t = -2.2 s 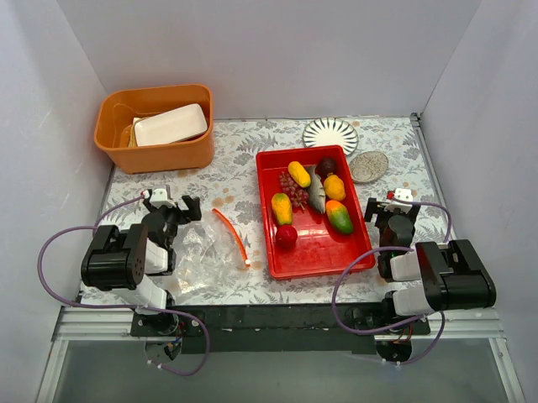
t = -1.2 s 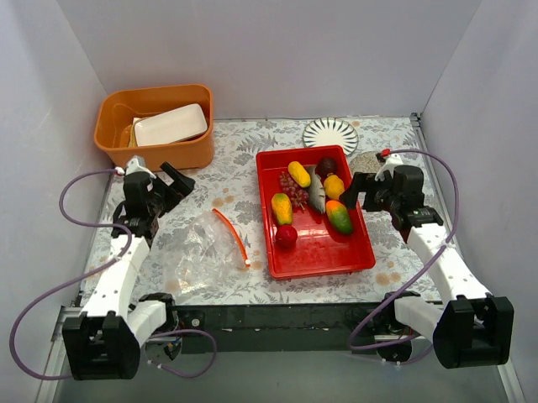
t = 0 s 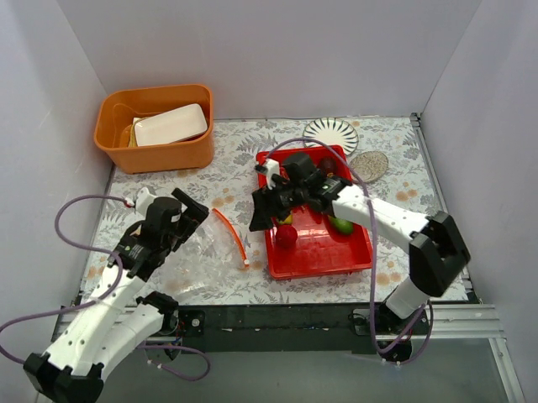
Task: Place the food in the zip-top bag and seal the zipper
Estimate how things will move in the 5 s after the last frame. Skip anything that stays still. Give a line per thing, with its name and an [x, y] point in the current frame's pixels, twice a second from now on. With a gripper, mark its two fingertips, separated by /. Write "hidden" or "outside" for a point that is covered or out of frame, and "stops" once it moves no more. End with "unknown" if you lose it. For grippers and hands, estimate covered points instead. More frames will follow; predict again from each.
clear zip-top bag with orange zipper: [204, 254] [204, 254] [202, 255] [200, 256] [198, 257] [198, 257] [201, 243] [206, 218] [204, 219] [204, 225] [203, 226]
robot's left gripper: [185, 231]/[206, 207] [169, 233]/[190, 208] [165, 225]/[187, 201] [166, 222]/[189, 199] [168, 221]/[192, 197] [167, 221]/[191, 197] [170, 218]/[196, 196] [176, 203]/[201, 181] [185, 217]/[210, 198] [176, 216]/[198, 196] [177, 219]/[197, 198]
robot's right gripper: [250, 228]/[262, 217] [226, 220]/[238, 212] [226, 231]/[236, 225] [226, 236]/[226, 236] [220, 233]/[230, 227] [221, 243]/[225, 241] [229, 233]/[229, 233] [245, 217]/[245, 217] [238, 224]/[239, 223] [239, 224]/[239, 224] [242, 225]/[242, 225]

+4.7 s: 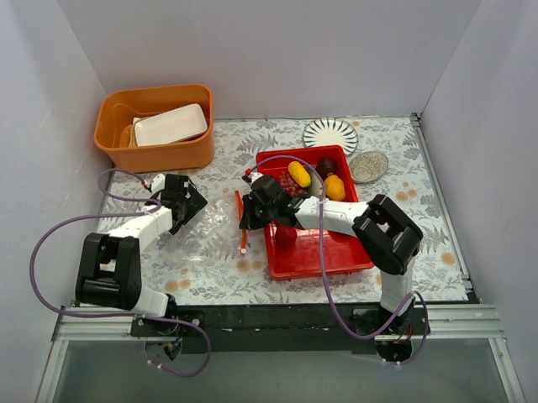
robot's left gripper: [179, 224]/[200, 204] [174, 214]/[193, 193] [175, 209]/[195, 189] [199, 186]/[227, 174] [214, 208]/[244, 208] [220, 216]/[246, 219] [228, 217]/[241, 218] [236, 217]/[238, 218] [232, 206]/[234, 206] [225, 197]/[227, 197] [225, 195]/[227, 195]
robot's right gripper: [241, 226]/[241, 226] [243, 226]/[243, 226] [231, 226]/[243, 222] [278, 184]/[297, 183] [313, 192]/[326, 193] [316, 199]/[325, 199] [318, 202]/[324, 202] [315, 207]/[318, 207] [293, 208]/[295, 207] [251, 207]/[258, 206] [234, 205]/[236, 205]

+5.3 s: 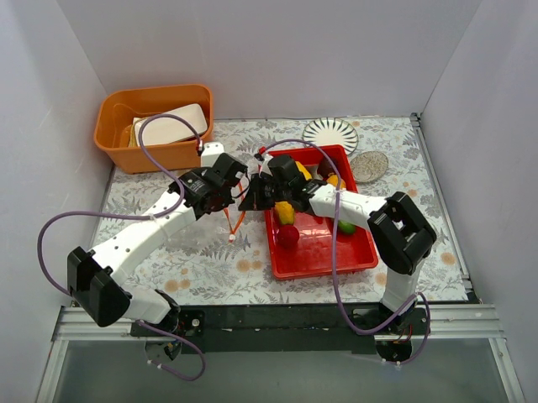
bunch of red grapes: hidden hidden hidden [294, 191] [294, 191] [294, 190] [293, 189] [293, 188] [280, 188] [252, 197] [245, 203]
robot's left gripper: [216, 197]/[218, 197] [202, 202]/[205, 202] [201, 200]/[203, 200] [205, 209]/[207, 209] [212, 206]/[214, 206] [213, 208]/[215, 208] [215, 208]/[217, 208] [215, 207]/[217, 207] [217, 204]/[219, 204] [223, 202]/[224, 202] [232, 202]/[234, 202]
robot's right gripper: [240, 207]/[240, 207] [243, 207]/[243, 207] [245, 205]/[245, 205] [255, 186]/[269, 182] [291, 192]/[305, 190] [286, 190]/[301, 188] [296, 192]/[296, 192] [300, 178]/[300, 178] [284, 186]/[284, 186] [254, 194]/[254, 194] [240, 196]/[240, 196]

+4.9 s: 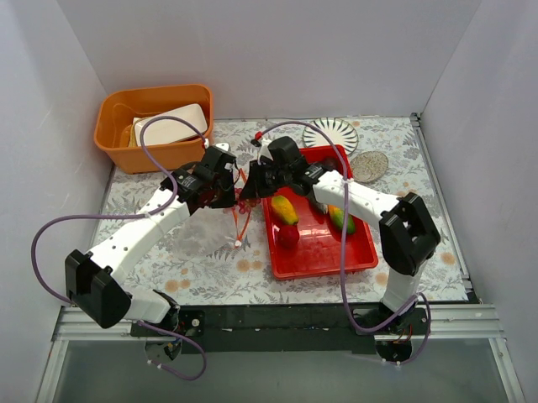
clear zip-top bag with orange zipper: [209, 220] [215, 222] [208, 218] [204, 220] [201, 222] [200, 224] [200, 224] [206, 204] [211, 195] [207, 202] [199, 198]
bunch of red grapes: [246, 202] [237, 214] [231, 223] [223, 220] [216, 228] [215, 230] [214, 230] [213, 199] [215, 185] [215, 197] [209, 196]
robot's left gripper: [231, 202]/[232, 201] [233, 202]/[235, 202] [218, 194]/[220, 194] [206, 199]/[209, 198] [205, 202]/[207, 201] [206, 203]/[208, 202] [208, 202]/[210, 202] [199, 198]/[201, 197] [180, 181]/[182, 180] [184, 180]/[186, 178] [180, 162]/[182, 161]
robot's right gripper: [241, 196]/[241, 196] [235, 201]/[242, 200] [241, 199]/[259, 193] [249, 212]/[259, 209] [229, 231]/[243, 232] [225, 227]/[238, 234] [226, 241]/[227, 242] [227, 211]/[227, 211] [242, 190]/[242, 190] [240, 185]/[240, 185] [224, 183]/[224, 182]

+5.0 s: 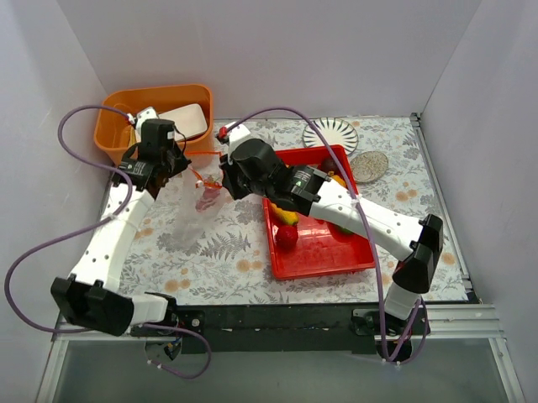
clear zip-top bag with orange zipper: [199, 198] [189, 215] [186, 219] [185, 219] [193, 205] [210, 187] [221, 191] [229, 190] [229, 197] [228, 203] [228, 209]
bunch of red grapes: [209, 196] [187, 213] [188, 216] [188, 216] [199, 202] [216, 182] [215, 188] [235, 191] [227, 195] [225, 202] [233, 208]
robot's left gripper: [180, 162]/[182, 161] [194, 188]/[195, 188] [192, 190]/[193, 189] [191, 189]/[193, 188] [189, 186]/[190, 186] [164, 176]/[165, 175] [185, 196]/[186, 194] [191, 191]/[193, 190] [201, 210]/[202, 209] [188, 200]/[189, 199] [184, 196]/[185, 195]
robot's right gripper: [224, 183]/[224, 182] [225, 179]/[241, 173] [221, 206]/[241, 208] [210, 207]/[229, 212] [217, 212]/[217, 212] [211, 163]/[211, 163] [235, 178]/[235, 178] [232, 162]/[232, 162] [208, 185]/[208, 185] [231, 206]/[231, 206] [197, 177]/[197, 177]

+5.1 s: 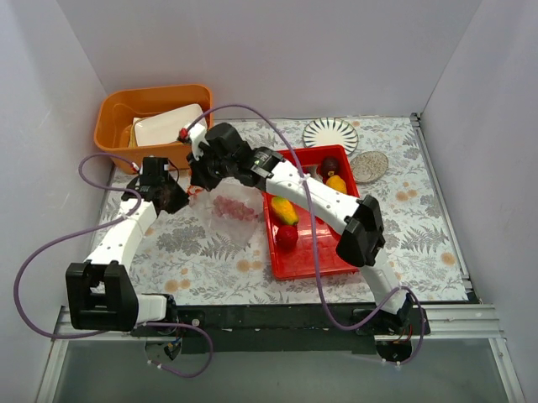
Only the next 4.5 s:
clear zip-top bag with orange zipper: [228, 211] [200, 206] [202, 204] [209, 206] [214, 206] [214, 207] [213, 208] [213, 208] [216, 210] [218, 213]
bunch of red grapes: [235, 210] [197, 201] [197, 207] [203, 206] stops
gray toy fish: [318, 190] [318, 190] [318, 190] [318, 190] [318, 190] [317, 190] [315, 189] [315, 175] [292, 173] [269, 195]
green and orange mango: hidden hidden [341, 217] [341, 217] [342, 217] [345, 221] [346, 227] stops
robot's left gripper: [186, 202]/[187, 201] [161, 148]/[163, 147] [188, 182]/[190, 181] [201, 165]/[203, 164] [214, 178]/[215, 178] [213, 181]/[215, 181] [213, 180]/[214, 179] [213, 180]/[214, 179] [225, 183]/[227, 183] [230, 186]/[231, 185]
robot's right gripper: [193, 182]/[193, 182] [207, 186]/[207, 186] [240, 214]/[246, 213] [264, 174]/[291, 171] [305, 193]/[331, 194] [314, 197]/[331, 200] [312, 204]/[318, 205] [317, 194]/[320, 194] [302, 190]/[304, 190] [278, 221]/[280, 220]

